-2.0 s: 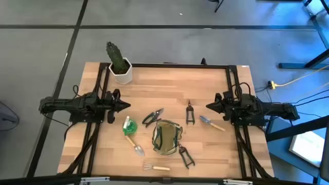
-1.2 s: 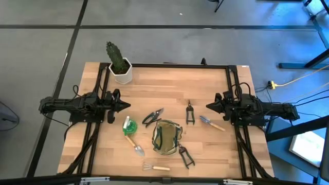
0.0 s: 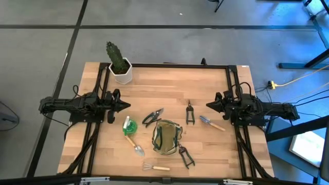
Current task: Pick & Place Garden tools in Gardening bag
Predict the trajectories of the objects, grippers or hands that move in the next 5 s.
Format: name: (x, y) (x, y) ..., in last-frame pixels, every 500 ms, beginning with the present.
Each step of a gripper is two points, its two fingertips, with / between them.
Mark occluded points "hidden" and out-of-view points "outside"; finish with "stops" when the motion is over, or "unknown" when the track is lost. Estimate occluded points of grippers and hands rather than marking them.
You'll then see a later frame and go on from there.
robot's left gripper: (131, 106)/(131, 106) (131, 106)/(131, 106) (120, 85)/(120, 85) (114, 81)/(114, 81) (140, 96)/(141, 98) (148, 104)/(150, 110) (151, 112)/(153, 117) (149, 113)/(151, 118) (151, 115)/(152, 120) (148, 114)/(149, 119) (149, 113)/(149, 118)
robot's right gripper: (206, 105)/(206, 105) (216, 89)/(216, 89) (228, 82)/(227, 81) (216, 75)/(213, 74) (205, 84)/(207, 84) (207, 92)/(209, 91) (208, 94)/(210, 93) stops

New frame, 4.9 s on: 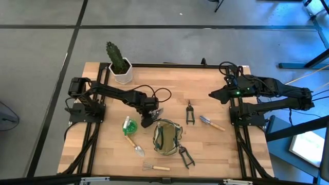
black pruning shears: (153, 117) (153, 117) (153, 118) (158, 116) (165, 114) (171, 112) (172, 119) (169, 125) hidden hidden (166, 145)
robot's left gripper: (149, 112)/(150, 117) (149, 115)/(150, 121) (148, 117)/(149, 118) (151, 104)/(152, 105) (160, 105)/(161, 106) (170, 119)/(172, 119) (166, 129)/(168, 129) (166, 137)/(168, 137) (160, 142)/(162, 142) (158, 146)/(160, 146) (164, 144)/(165, 144)
robot's right gripper: (209, 95)/(211, 93) (209, 95)/(211, 93) (209, 96)/(211, 93) (209, 96)/(211, 93) (209, 96)/(211, 93) (210, 104)/(211, 100) stops

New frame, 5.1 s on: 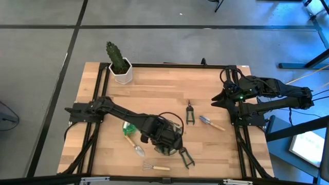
black pruning shears: (167, 144) (166, 143) (166, 139) (165, 135) (165, 134) (166, 134) hidden (166, 134) stops
robot's left gripper: (164, 145)/(166, 146) (162, 147)/(164, 148) (163, 135)/(165, 135) (164, 135)/(166, 135) (163, 134)/(167, 136) (156, 128)/(160, 129) (148, 130)/(153, 131) (155, 162)/(159, 164) (140, 152)/(143, 153) (141, 184)/outside (120, 148)/(123, 148)

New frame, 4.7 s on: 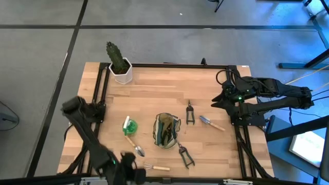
green spray bottle: (130, 126) (130, 126) (130, 126) (130, 126) (130, 126) (138, 124) (149, 121) (160, 118) (162, 125) (166, 131) (168, 127)
robot's left gripper: (139, 175)/(142, 176) (119, 129)/(122, 129) (120, 124)/(129, 125) (123, 123)/(133, 126) (122, 124)/(131, 126) (124, 125)/(130, 127) (133, 122)/(134, 123) (150, 117)/(151, 118) (156, 121)/(157, 122) (161, 126)/(162, 127) (163, 118)/(164, 119)

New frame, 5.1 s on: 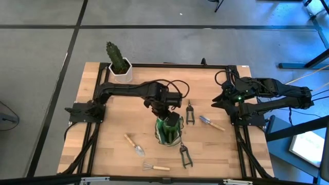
green spray bottle: (168, 126) (166, 123) (164, 120) stops
robot's left gripper: (163, 119)/(164, 120) (161, 114)/(162, 115) (161, 113)/(163, 114) (160, 114)/(164, 117) (164, 106)/(168, 109) (166, 125)/(169, 129) (155, 139)/(158, 143) (146, 152)/(149, 154) (125, 146)/(129, 147) (121, 146)/(127, 146) (126, 142)/(131, 143)
robot's right gripper: (211, 106)/(212, 101) (211, 106)/(212, 101) (211, 106)/(212, 101) (211, 106)/(212, 101) (212, 106)/(213, 101) (214, 108)/(217, 104) (212, 114)/(216, 111) (205, 119)/(209, 116) (205, 117)/(209, 115) (209, 118)/(214, 116) (209, 117)/(214, 115)

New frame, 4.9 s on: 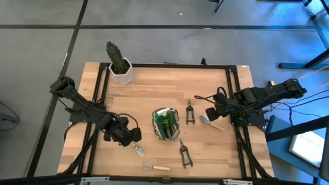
wide trowel with wooden handle: (135, 145) (135, 145) (135, 145) (135, 146) (133, 148) (131, 149) (137, 146) (142, 143) stops
robot's left gripper: (127, 141)/(132, 141) (129, 146)/(134, 145) (127, 144)/(132, 143) (126, 141)/(131, 141) (128, 140)/(132, 140) (130, 138)/(132, 138) (136, 135)/(138, 135) (138, 132)/(138, 132) (144, 136)/(144, 136) (149, 137)/(150, 137) (144, 136)/(149, 140)

